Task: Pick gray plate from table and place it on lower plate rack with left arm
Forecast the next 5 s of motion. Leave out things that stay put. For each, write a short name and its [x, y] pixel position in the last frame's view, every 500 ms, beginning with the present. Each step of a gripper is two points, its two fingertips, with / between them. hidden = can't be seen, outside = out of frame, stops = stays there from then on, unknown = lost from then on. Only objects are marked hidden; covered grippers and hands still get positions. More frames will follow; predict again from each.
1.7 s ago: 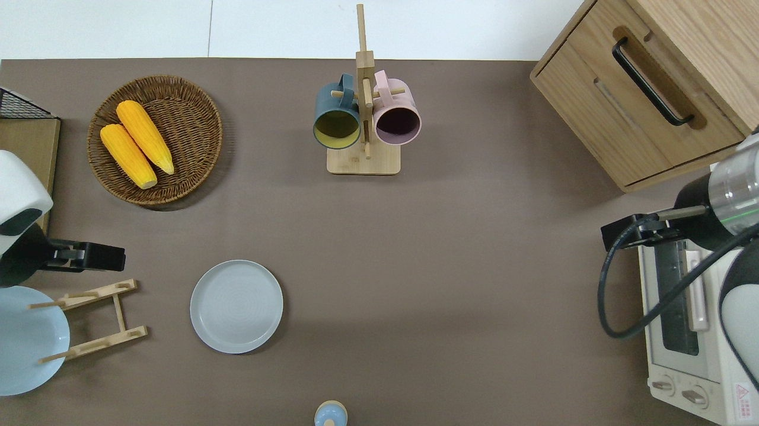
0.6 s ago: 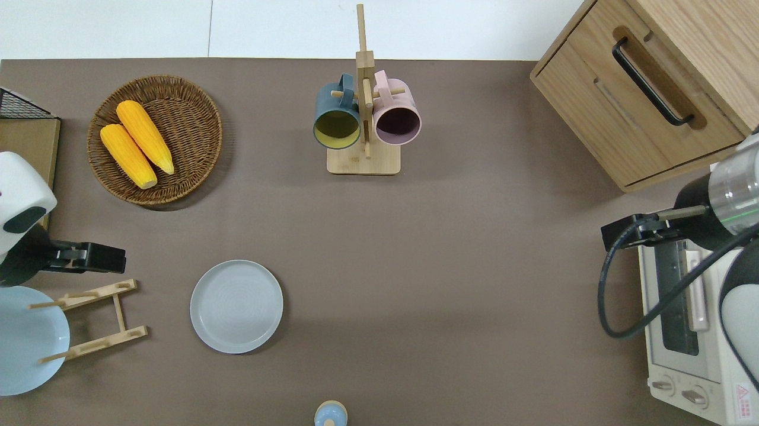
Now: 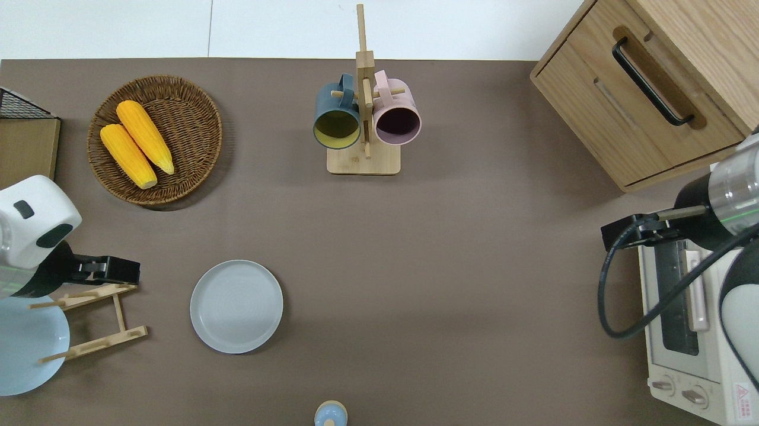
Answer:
gray plate: [236, 306] [236, 306] [236, 306] [236, 306] [236, 306] [236, 306] [236, 306] [234, 300] [227, 288] [211, 288] [200, 290]
robot's left gripper: [135, 278]/[74, 278] [154, 286]/[98, 286] [179, 289]/[129, 289] [196, 297]/[150, 298] [206, 303]/[163, 304] [213, 304]/[171, 305] [204, 305]/[189, 305] [197, 303]/[196, 303] [182, 289]/[180, 289] [160, 287]/[158, 287] [141, 289]/[139, 289]

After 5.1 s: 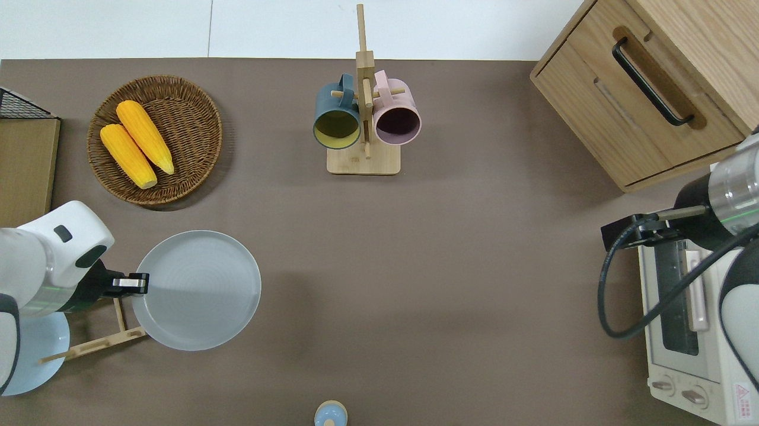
gray plate: [197, 290] [169, 297] [119, 313] [75, 320] [60, 323] [66, 326] [79, 325] [83, 321] stops
robot's left gripper: [141, 289]/[139, 290] [112, 296]/[110, 296] [55, 313]/[53, 313] [9, 316]/[6, 316] outside [11, 328]/[8, 328] [30, 325]/[28, 325] [33, 325]/[29, 325] [47, 324]/[18, 325] [61, 321]/[24, 324] [86, 299]/[47, 303]

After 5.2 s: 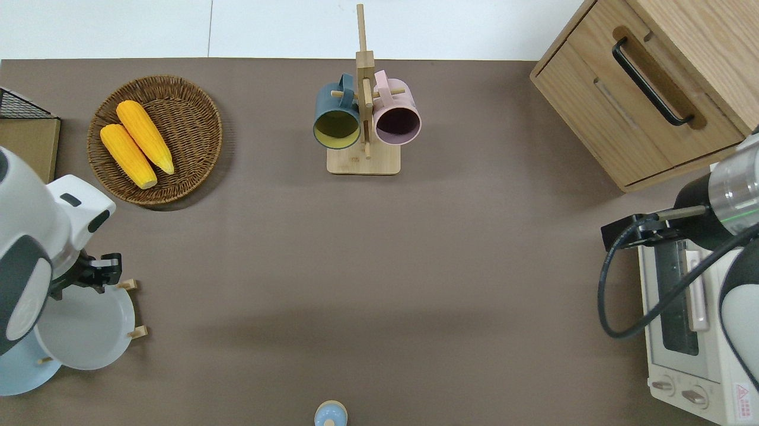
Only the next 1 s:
robot's left gripper: [98, 289]/[58, 295] [125, 261]/[62, 277] [131, 256]/[65, 260]

